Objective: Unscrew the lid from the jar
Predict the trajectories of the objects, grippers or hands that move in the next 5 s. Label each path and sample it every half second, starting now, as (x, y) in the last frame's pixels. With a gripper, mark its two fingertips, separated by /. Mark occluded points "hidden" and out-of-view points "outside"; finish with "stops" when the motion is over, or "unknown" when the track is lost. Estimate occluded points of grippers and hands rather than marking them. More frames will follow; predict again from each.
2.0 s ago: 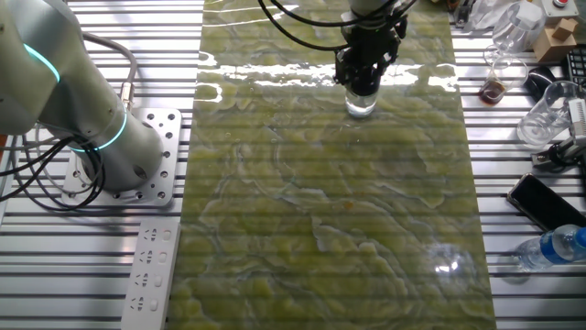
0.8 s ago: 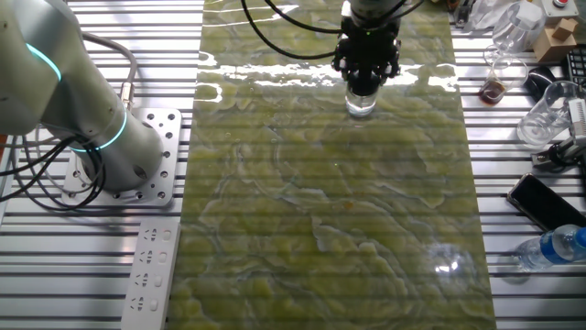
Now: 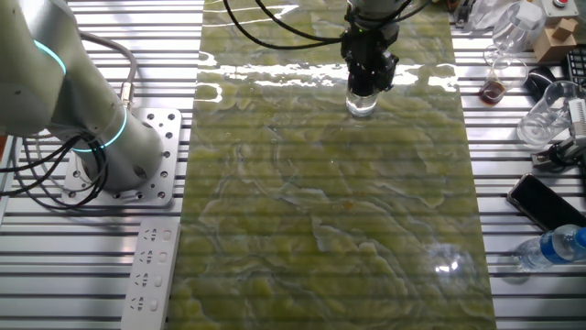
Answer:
gripper: (355, 72)/(373, 93) (360, 72)/(370, 96) (361, 71)/(368, 96) (359, 63)/(370, 99) (361, 56)/(374, 97) (361, 55)/(375, 96) (372, 56)/(388, 97) (370, 59)/(387, 100) (368, 62)/(386, 102) (366, 61)/(384, 102) (363, 68)/(377, 100)

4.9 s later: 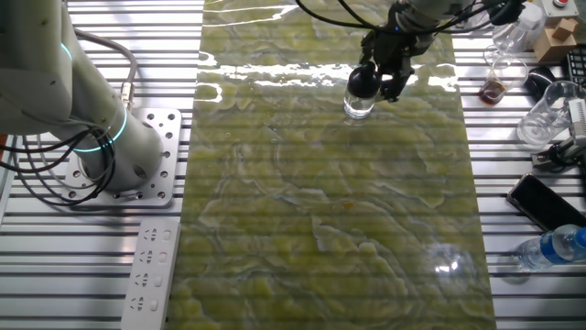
gripper: (363, 66)/(378, 101) (360, 69)/(374, 101) (359, 74)/(372, 98) (359, 74)/(372, 98) (356, 75)/(373, 97) (355, 76)/(375, 96) (353, 78)/(377, 94) (351, 80)/(378, 92) (350, 83)/(380, 89) (351, 86)/(380, 86) (351, 88)/(379, 83)

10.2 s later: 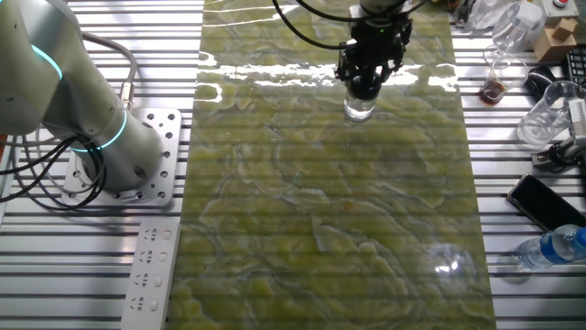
gripper: (351, 87)/(380, 82) (347, 87)/(383, 82) (343, 86)/(387, 81) (345, 84)/(383, 82) (352, 82)/(377, 83) (355, 81)/(371, 82) (356, 82)/(367, 82) stops

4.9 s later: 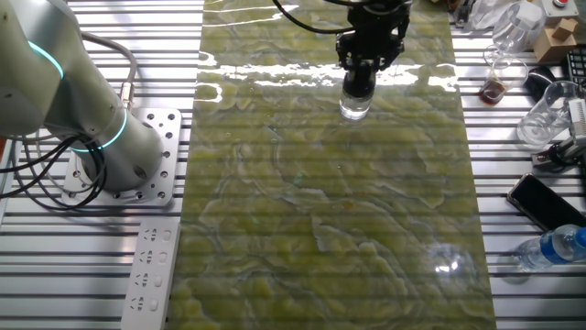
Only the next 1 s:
gripper: (355, 79)/(366, 79) (351, 77)/(372, 78) (340, 68)/(384, 75)

